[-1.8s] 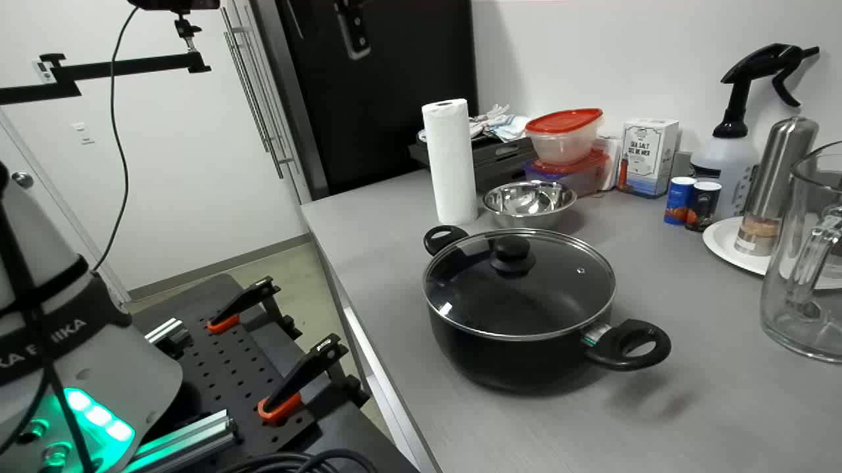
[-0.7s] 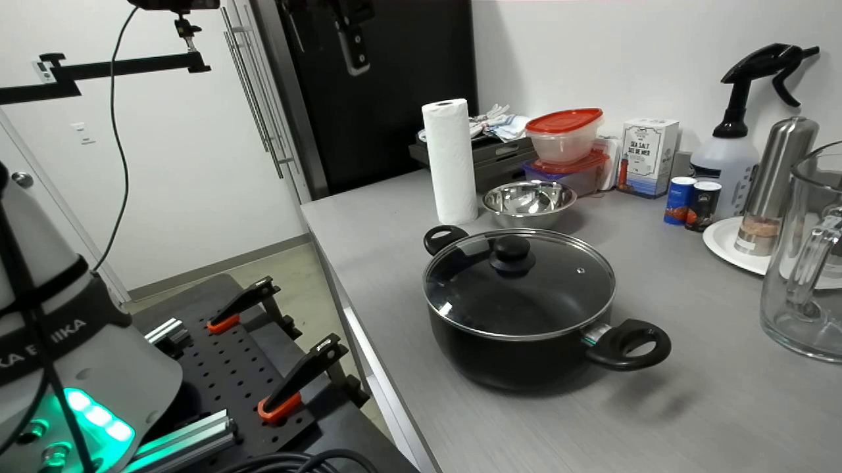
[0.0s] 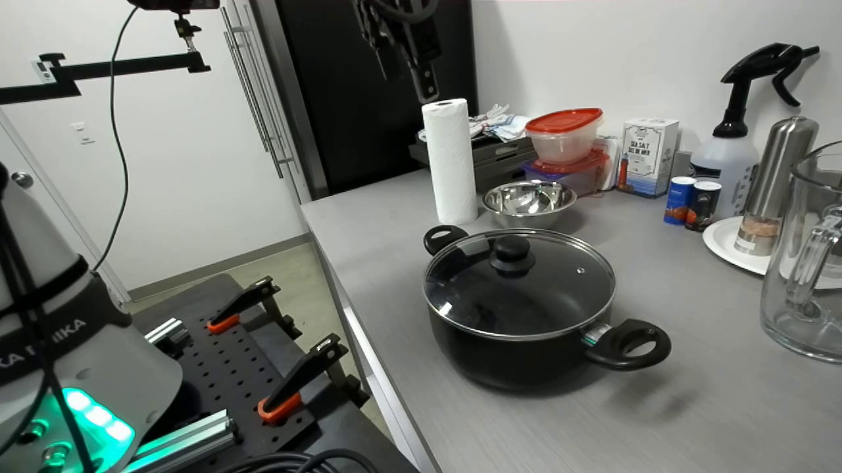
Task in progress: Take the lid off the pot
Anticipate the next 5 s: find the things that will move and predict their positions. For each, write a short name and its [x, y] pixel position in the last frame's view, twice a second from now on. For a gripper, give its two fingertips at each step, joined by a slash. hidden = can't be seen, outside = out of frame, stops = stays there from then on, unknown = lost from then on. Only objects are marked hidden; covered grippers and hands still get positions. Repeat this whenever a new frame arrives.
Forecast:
gripper: [431, 101]/[398, 81] [476, 137]/[451, 115] [510, 178]/[490, 155] [523, 213]/[506, 187] [531, 235]/[514, 208] [521, 248]/[508, 221] [516, 251]/[507, 224] [515, 253]/[508, 223] [519, 257]/[513, 226] [519, 262]/[515, 237] [521, 261]/[517, 244]

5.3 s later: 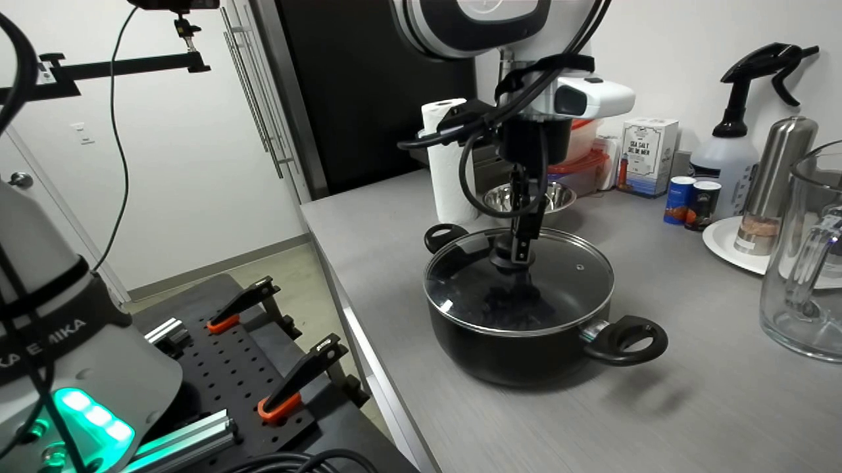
glass pot lid with black knob: [518, 279] [508, 270] [497, 261] [481, 250] [446, 233] [412, 220] [385, 212] [380, 211] [392, 225] [402, 240] [405, 248]
gripper: [521, 261]/[517, 244] [524, 252]/[518, 235] [518, 240]/[511, 222] [485, 232]/[478, 218] [450, 215]/[442, 205] [415, 200]/[408, 194] [385, 193]/[379, 189] [381, 192]/[374, 189] [395, 209]/[388, 204] [406, 225]/[399, 220] [408, 233]/[401, 227]

